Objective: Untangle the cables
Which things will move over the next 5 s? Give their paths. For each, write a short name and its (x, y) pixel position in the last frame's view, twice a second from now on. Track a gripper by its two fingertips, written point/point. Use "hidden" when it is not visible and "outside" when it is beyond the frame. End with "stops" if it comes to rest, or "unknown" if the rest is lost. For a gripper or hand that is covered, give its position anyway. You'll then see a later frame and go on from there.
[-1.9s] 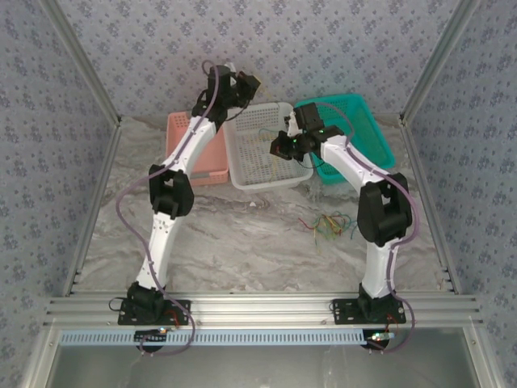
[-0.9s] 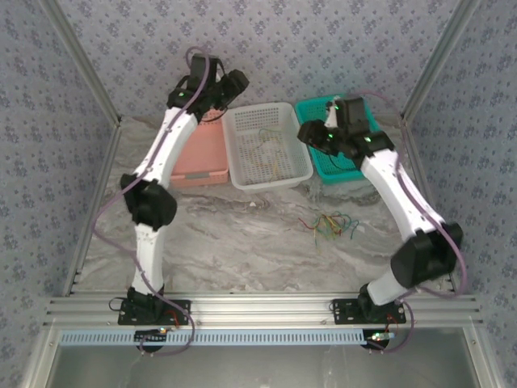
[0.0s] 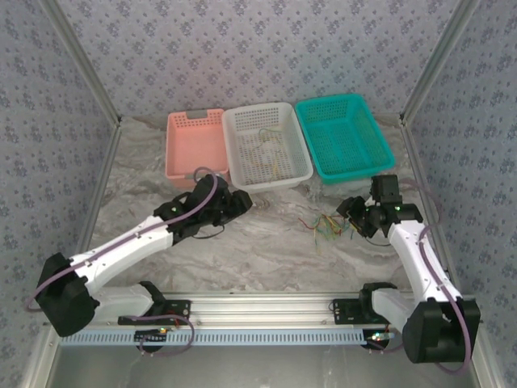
green cable: (341, 224) (341, 224) (341, 223) (340, 223) (337, 223) (323, 218) (312, 215) (301, 213) (297, 214) (298, 214) (302, 214)
red cable: (322, 224) (322, 224) (323, 224) (326, 224) (318, 224) (304, 220) (296, 222) (288, 224) (281, 224) (261, 229) (239, 236)
yellow cable: (328, 226) (328, 226) (327, 226) (328, 228) (325, 231) (315, 225) (306, 225) (297, 224) (291, 221) (266, 224) (237, 228)
yellow-green cable: (327, 229) (326, 229) (325, 229) (324, 233) (323, 234) (312, 228) (304, 227) (295, 226) (287, 222) (263, 226) (235, 232)
robot's left gripper: (236, 209)/(248, 201) (261, 220)/(274, 213) (299, 217)/(315, 213) (307, 225)/(323, 223) (291, 227)/(291, 227) (267, 212)/(282, 209) (272, 215)/(283, 220) (278, 226)/(286, 231) (276, 225)/(276, 225) (233, 222)/(233, 222) (215, 227)/(215, 227)
robot's right gripper: (340, 212)/(351, 223) (346, 217)/(354, 231) (352, 220)/(352, 220) (349, 217)/(349, 218) (347, 214)/(347, 214) (317, 199)/(317, 199) (300, 197)/(300, 197) (296, 200)/(296, 200) (299, 202)/(299, 202) (319, 204)/(319, 204) (322, 208)/(322, 208)

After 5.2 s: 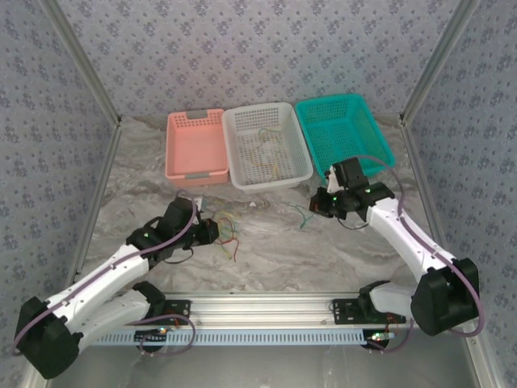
green cable: (303, 213) (279, 210) (260, 208) (265, 187) (269, 166) (274, 145) (252, 171) (242, 182) (230, 186) (226, 188) (230, 183)
robot's left gripper: (215, 229)/(217, 229) (221, 205)/(236, 197) (239, 202)/(246, 195) (238, 212)/(238, 212) (240, 206)/(240, 206) (219, 208)/(218, 190) (223, 168)/(221, 148) (246, 155)/(246, 154) (241, 130)/(241, 130) (225, 128)/(239, 120) (216, 158)/(225, 156)
robot's right gripper: (311, 208)/(311, 208) (284, 200)/(284, 200) (263, 195)/(264, 195) (274, 182)/(274, 182) (279, 151)/(280, 151) (278, 135)/(278, 135) (258, 164)/(259, 164) (244, 175)/(244, 174) (232, 168)/(232, 167) (226, 167)/(227, 166) (237, 159)/(238, 159)

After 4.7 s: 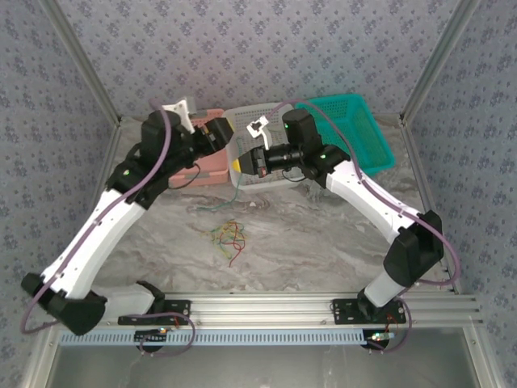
green cable: (228, 189) (231, 178) (231, 176) (211, 165) (193, 154) (203, 151) stops
robot's left gripper: (213, 132)/(229, 124) (231, 172)/(244, 173) (244, 177)/(244, 177) (226, 166)/(226, 166) (201, 138)/(201, 138) (195, 138)/(207, 134) (190, 163)/(201, 157) (194, 236)/(206, 227) (203, 242)/(210, 224) (209, 240)/(212, 230) (212, 238)/(215, 231)
robot's right gripper: (233, 166)/(233, 166) (235, 156)/(235, 156) (236, 159)/(236, 159) (246, 148)/(256, 152) (246, 152)/(260, 151) (241, 161)/(256, 158) (251, 220)/(261, 217) (231, 240)/(240, 238) (239, 235)/(249, 232) (242, 234)/(250, 231) (231, 238)/(240, 237)

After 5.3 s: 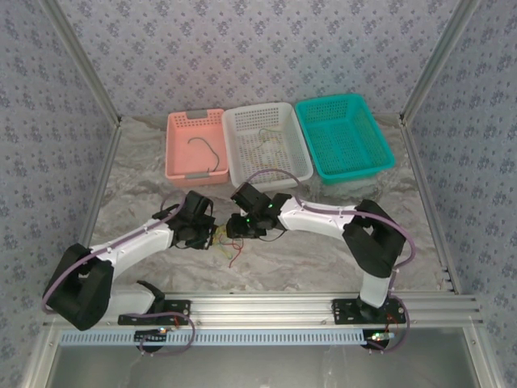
red cable: (233, 242) (241, 237) (259, 220) (283, 200) (306, 179) (276, 182) (259, 181) (260, 178) (271, 171) (304, 152) (347, 118)
yellow cable: (225, 234) (224, 234) (222, 233) (219, 232) stops
yellow-green cable: (223, 239) (221, 239) (219, 237) (216, 235) stops
robot's left gripper: (214, 236)/(215, 233) (211, 234)/(211, 234) (196, 231)/(196, 231) (191, 229)/(191, 229) (190, 200)/(200, 183) (237, 211)/(240, 186) (236, 221)/(239, 199) (232, 206)/(232, 206) (219, 214)/(219, 214) (246, 192)/(246, 192) (260, 169)/(276, 157)
robot's right gripper: (231, 233)/(240, 233) (242, 223)/(242, 223) (293, 193)/(294, 193) (321, 179)/(321, 180) (307, 168)/(308, 168) (284, 166)/(285, 167) (265, 168)/(265, 168) (265, 166)/(266, 166) (310, 138)/(310, 138) (344, 101)/(344, 101) (361, 90)/(362, 90)

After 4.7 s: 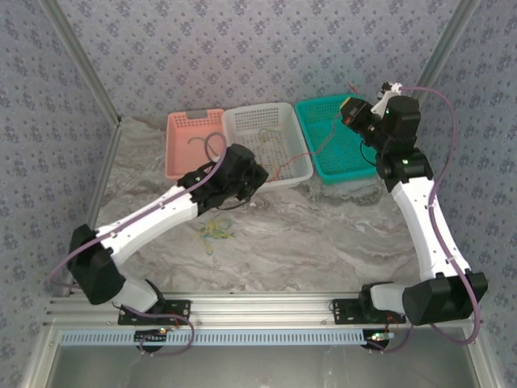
red cable: (318, 143) (367, 101) (343, 124) (350, 109) (336, 154) (334, 155) stops
yellow cable: (216, 230) (216, 230) (216, 230) (216, 230) (216, 230) (216, 230) (216, 230) (214, 228) (213, 226) (215, 226) (225, 220)
robot's left gripper: (260, 180)/(264, 175) (244, 162)/(263, 153) (201, 177)/(221, 172) (191, 188)/(211, 181) (189, 185)/(209, 181) (192, 192)/(211, 187) (180, 243)/(193, 228) (194, 236)/(204, 222) (193, 229)/(204, 214) (198, 222)/(208, 209) (205, 216)/(205, 216)
robot's right gripper: (346, 102)/(346, 103) (368, 81)/(369, 81) (361, 93)/(362, 94) (361, 79)/(362, 79) (348, 131)/(354, 135) (365, 127)/(376, 135) (251, 224)/(263, 220) (224, 236)/(232, 231) (225, 240)/(229, 238) (225, 242)/(231, 238) (236, 236)/(236, 236)

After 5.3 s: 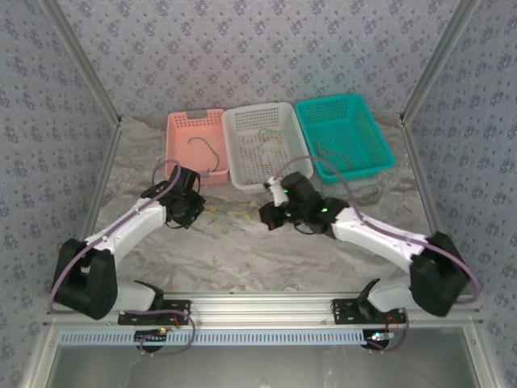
yellow cable: (238, 212) (309, 175) (291, 173) (272, 171) (256, 176) (247, 180) (250, 172) (255, 140) (255, 114) (244, 139) (236, 167)
yellow-green cable: (215, 220) (202, 229) (207, 226) (212, 223) stops
robot's left gripper: (197, 211)/(197, 211) (183, 218)/(183, 218) (184, 217)/(191, 209) (194, 192)/(205, 174) (225, 191)/(227, 167) (223, 198)/(222, 185) (224, 197)/(224, 197) (224, 207)/(224, 207) (215, 215)/(216, 212) (215, 134)/(219, 111) (222, 121)/(223, 120)
robot's right gripper: (259, 214)/(260, 214) (319, 187)/(320, 187) (321, 184)/(321, 184) (299, 177)/(299, 177) (266, 192)/(267, 192) (261, 193)/(261, 193) (263, 181)/(263, 180) (261, 141)/(261, 141) (259, 112)/(259, 112) (243, 150)/(244, 150) (234, 169)/(234, 168)

